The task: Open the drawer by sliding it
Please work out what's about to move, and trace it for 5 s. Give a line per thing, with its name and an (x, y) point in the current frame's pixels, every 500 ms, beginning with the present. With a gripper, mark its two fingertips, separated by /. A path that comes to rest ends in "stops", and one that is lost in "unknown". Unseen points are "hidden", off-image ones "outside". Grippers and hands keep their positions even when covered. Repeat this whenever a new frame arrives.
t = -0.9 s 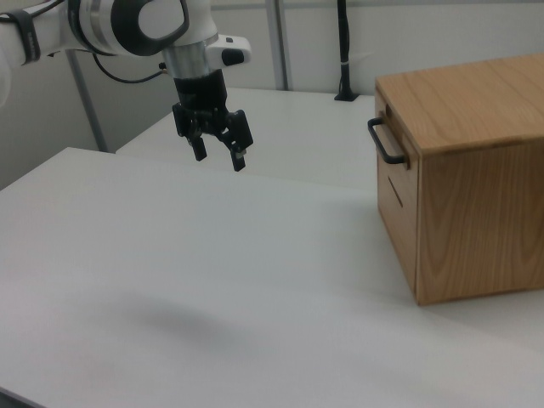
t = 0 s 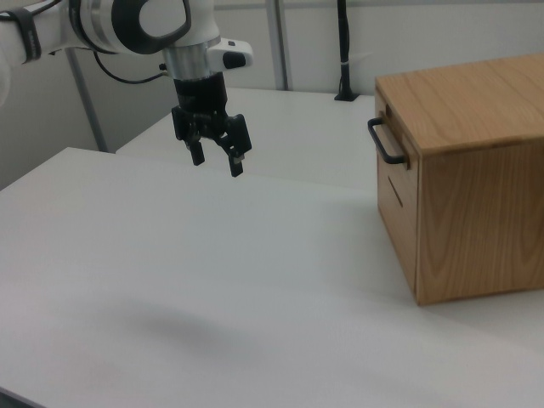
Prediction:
wooden drawer with black handle: (437, 146) (437, 146) (437, 146) (437, 146) (437, 146) (437, 146) (437, 146) (437, 146) (437, 146) (416, 151) (388, 157)
gripper: (238, 175)/(203, 165) (238, 175)/(203, 165) (239, 175)/(202, 166) (242, 173)/(200, 169) (284, 128)/(239, 142) (348, 125)/(310, 150) (384, 129)/(351, 156) (385, 141)/(374, 153) (384, 143)/(377, 150) (383, 143)/(377, 148) (353, 148)/(347, 153)

